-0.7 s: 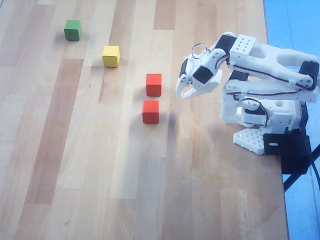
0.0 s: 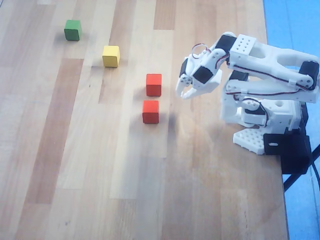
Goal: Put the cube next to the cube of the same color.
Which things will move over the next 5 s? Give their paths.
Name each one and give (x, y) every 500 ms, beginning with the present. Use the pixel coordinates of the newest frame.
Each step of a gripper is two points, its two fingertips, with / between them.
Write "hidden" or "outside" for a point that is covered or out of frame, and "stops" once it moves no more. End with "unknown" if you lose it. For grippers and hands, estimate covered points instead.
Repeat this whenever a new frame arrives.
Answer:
red cube: (151, 112) (151, 112) (151, 112) (151, 112) (151, 112) (151, 112) (151, 112) (151, 112) (151, 112) (151, 112) (152, 101)
white robot gripper: (179, 96)/(182, 98) (179, 96)/(182, 98) (179, 96)/(182, 98) (178, 91)/(181, 93) (168, 71)/(180, 74) (155, 72)/(174, 75) (141, 93)/(164, 93) (134, 107)/(159, 105) (136, 110)/(160, 109) (137, 113)/(162, 113) (139, 103)/(163, 104)

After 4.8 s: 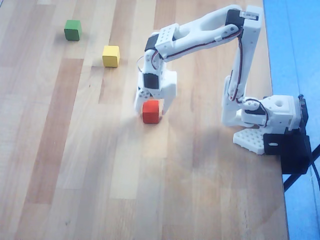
red cube: (151, 112) (152, 84) (154, 56) (155, 51) (156, 61) (157, 71) stops
white robot gripper: (138, 115)/(162, 115) (141, 86)/(163, 87) (143, 58)/(164, 59) (145, 53)/(165, 54) (146, 62)/(165, 64) (147, 72)/(166, 74) (144, 56)/(168, 60) (139, 34)/(170, 41) (142, 65)/(149, 67) (162, 77)/(166, 79) (177, 103)/(181, 105)

